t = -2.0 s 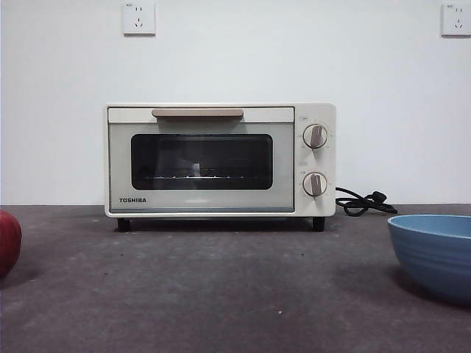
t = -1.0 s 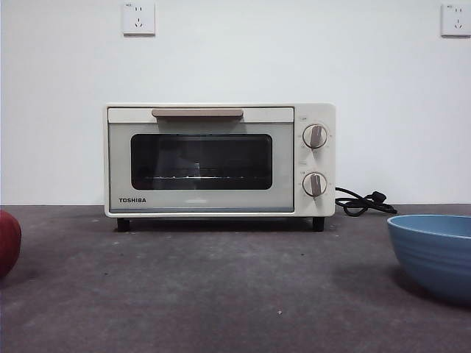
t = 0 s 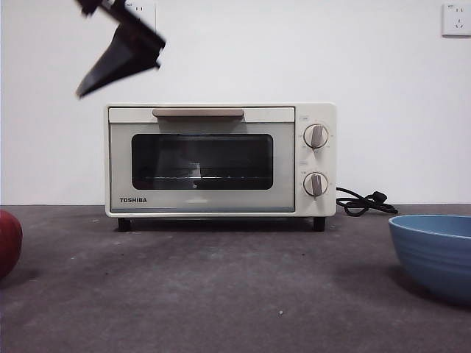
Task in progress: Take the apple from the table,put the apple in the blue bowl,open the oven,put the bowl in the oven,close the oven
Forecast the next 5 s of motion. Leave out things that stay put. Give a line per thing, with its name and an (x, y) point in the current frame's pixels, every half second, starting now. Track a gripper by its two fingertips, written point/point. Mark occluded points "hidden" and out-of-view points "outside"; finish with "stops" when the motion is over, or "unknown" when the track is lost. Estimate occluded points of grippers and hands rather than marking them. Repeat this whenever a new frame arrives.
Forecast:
red apple: (1, 244) (1, 244) (2, 244) (4, 245) (9, 249) (114, 36) (360, 13) (443, 126) (455, 203) (461, 231) (460, 240)
right gripper: (78, 96)/(15, 0) (40, 185)/(0, 119) (32, 227)/(0, 195) (32, 251)/(0, 231) (31, 254)/(0, 239) (151, 52)/(67, 35) (391, 9)/(321, 12) (465, 119)/(405, 127) (470, 203)/(415, 211) (470, 224)/(413, 230) (470, 184)/(399, 183)

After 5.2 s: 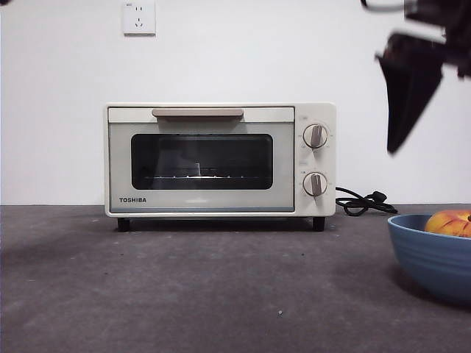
oven door with glass window: (201, 160) (201, 160) (201, 160) (201, 160) (201, 160) (201, 160) (198, 167) (191, 190) (187, 212) (188, 218) (188, 218)
left gripper: outside outside (175, 80)/(177, 76) (175, 103)/(178, 100) (178, 109)/(181, 106) (189, 112)/(192, 109) (199, 135)/(203, 130) (176, 196)/(180, 191) (151, 220)/(155, 215) (137, 118)/(142, 112) (93, 59)/(100, 52)

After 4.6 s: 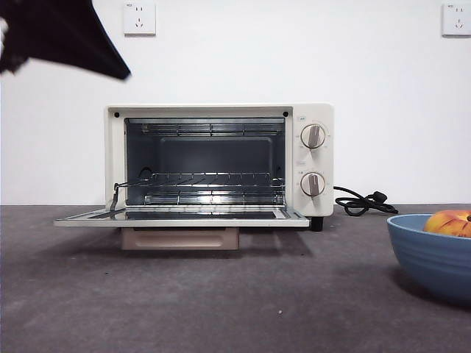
red apple: (458, 241) (458, 241) (457, 241) (433, 214) (321, 123) (259, 137) (225, 150) (236, 151) (241, 152) stops
blue bowl: (450, 257) (450, 257) (451, 257) (430, 229) (319, 134) (256, 146) (222, 158) (234, 159) (242, 161) stops
left gripper: (124, 79)/(130, 74) (84, 53)/(91, 46) (52, 32)/(60, 24) (47, 33)/(56, 26) (30, 38)/(40, 30) (26, 38)/(36, 30) (20, 38)/(31, 31) (13, 39)/(24, 31) stops
right gripper: outside outside outside outside (371, 140)/(368, 135) (299, 153)/(295, 148) (257, 166)/(252, 161) (266, 166)/(261, 161) (277, 167)/(265, 160) (286, 168)/(267, 159) (290, 150)/(267, 143)

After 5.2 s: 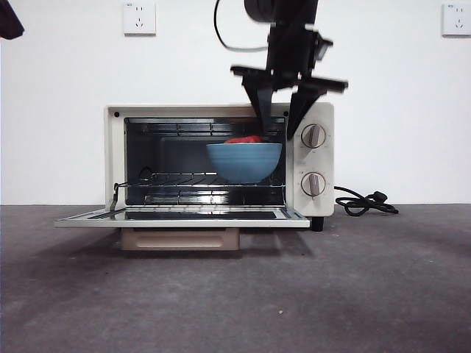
red apple: (244, 154) (244, 154) (244, 154) (244, 154) (244, 154) (244, 154) (244, 154) (244, 154) (245, 154) (247, 152) (247, 145)
blue bowl: (244, 162) (244, 162) (244, 162) (244, 162) (244, 162) (244, 162) (244, 162) (244, 162) (244, 162) (245, 160) (245, 152)
oven door with glass window: (188, 218) (188, 218) (188, 218) (188, 218) (188, 218) (188, 218) (188, 218) (188, 218) (188, 218) (190, 213) (193, 186)
left gripper: (12, 39)/(24, 31) (9, 47)/(20, 40) (32, 76)/(42, 69) (47, 123)/(55, 117) (54, 175)/(61, 170) (61, 229)/(67, 224) (35, 239)/(40, 234) (38, 228)/(42, 224) (50, 247)/(53, 243) (66, 239)/(69, 235) (94, 209)/(97, 205)
right gripper: (289, 140)/(265, 134) (284, 129)/(260, 122) outside outside outside outside outside outside outside outside outside

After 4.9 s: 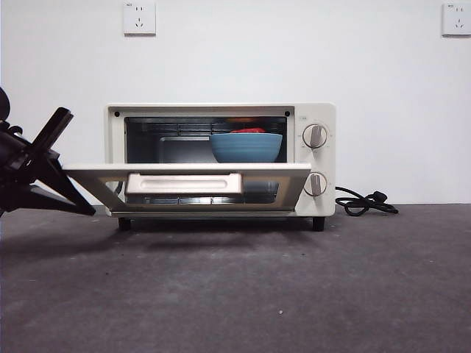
oven door with glass window: (193, 189) (197, 167) (200, 160) stops
left gripper: (92, 215)/(95, 211) (110, 168)/(112, 165) (120, 136)/(121, 133) (122, 116)/(125, 113) (120, 108)/(123, 104) outside outside outside outside outside outside

